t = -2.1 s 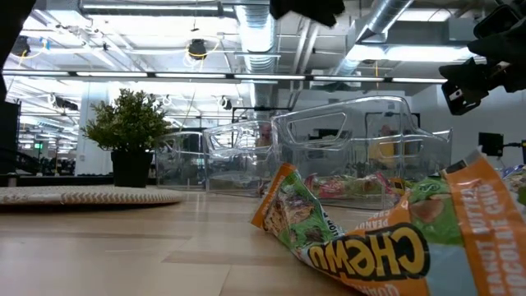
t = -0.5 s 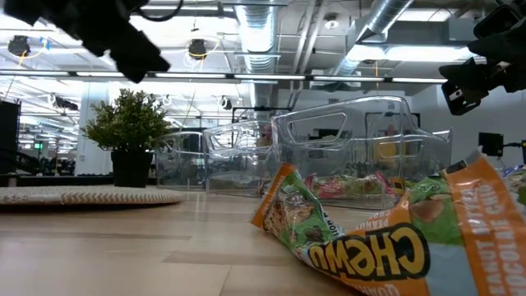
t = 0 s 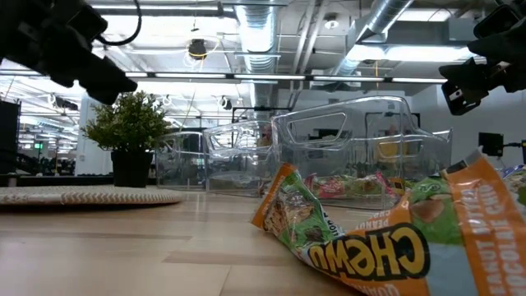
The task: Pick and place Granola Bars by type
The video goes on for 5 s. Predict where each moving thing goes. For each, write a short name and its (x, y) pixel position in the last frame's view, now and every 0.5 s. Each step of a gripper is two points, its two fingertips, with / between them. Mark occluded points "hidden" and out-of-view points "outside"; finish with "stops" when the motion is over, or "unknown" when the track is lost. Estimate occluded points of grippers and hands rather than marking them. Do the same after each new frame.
robot's left gripper: (137, 83)/(126, 75) (129, 65)/(118, 56) (129, 62)/(119, 55) (118, 53)/(103, 44) stops
robot's right gripper: (467, 51)/(441, 71) (467, 51)/(441, 71) (467, 51)/(441, 71) (467, 51)/(441, 71) (467, 51)/(441, 71) (467, 51)/(441, 71) (459, 15)/(443, 48) (459, 0)/(446, 34) (514, 42)/(515, 74) outside outside

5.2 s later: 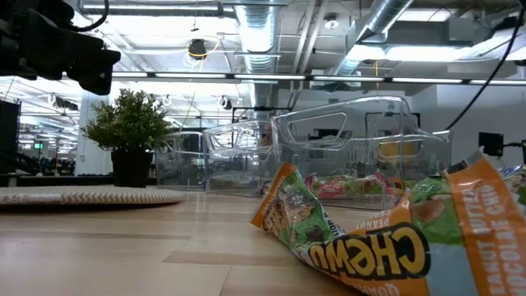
orange and silver wrapped granola bar: hidden hidden hidden hidden hidden (498, 30) (430, 7) (393, 7) (358, 15) (307, 31) (287, 56)
robot's right gripper: outside outside outside outside outside (516, 47)/(517, 48) outside (403, 0)/(403, 2) (353, 17)/(353, 18) (305, 32)/(306, 32) (287, 58)/(288, 59)

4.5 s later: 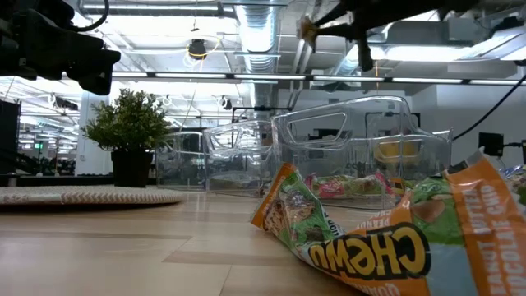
orange and silver wrapped granola bar: (307, 31) (287, 56) (280, 106) (274, 143) (271, 164) (268, 186) stops
robot's right gripper: (305, 32)/(306, 32) (287, 58)/(288, 59) (277, 107)/(278, 107) (276, 138)/(277, 139) (275, 138)/(284, 145) (265, 110)/(274, 120) (271, 32)/(277, 49) outside outside outside/(350, 3) (324, 12)/(330, 32)

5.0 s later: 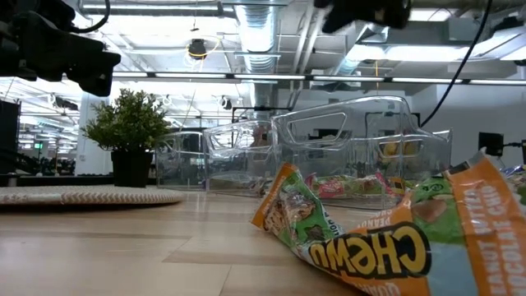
orange Chewy peanut butter granola bar: (411, 234) (411, 234) (411, 234) (411, 234) (411, 234) (408, 231) (404, 226) (407, 235) (408, 236) (369, 212) (190, 115)
robot's right gripper: (324, 12)/(330, 32) outside/(322, 7) (315, 21)/(323, 36) (314, 79)/(323, 89) (303, 120)/(314, 127) (315, 141)/(332, 153) (286, 151)/(329, 175) (287, 207)/(323, 211) (291, 214)/(316, 218) (293, 221)/(301, 222) (167, 167)/(178, 174)

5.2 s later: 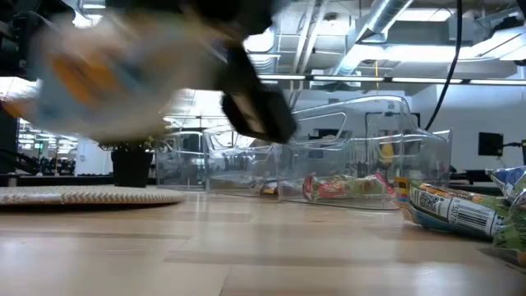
orange Chewy peanut butter granola bar: (119, 76) hidden hidden hidden hidden (280, 0) (277, 19) (277, 55) (282, 72) (280, 98) (273, 130)
robot's right gripper: (86, 105)/(95, 114) outside outside outside outside outside/(278, 2) (268, 21)/(270, 26) (277, 65)/(279, 68) (283, 73)/(284, 76) (281, 110)/(283, 112) (274, 145)/(276, 148)

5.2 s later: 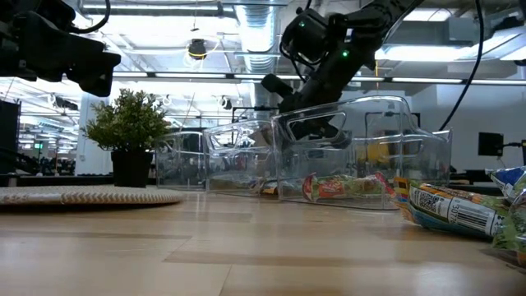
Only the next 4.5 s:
orange Chewy peanut butter granola bar: (270, 143) (262, 165) (260, 176) (258, 183) stops
robot's right gripper: (276, 147)/(279, 150) (275, 147)/(281, 152) (273, 143)/(278, 149) (264, 114)/(270, 120) (303, 64)/(304, 65) (341, 3)/(341, 4) outside outside outside outside

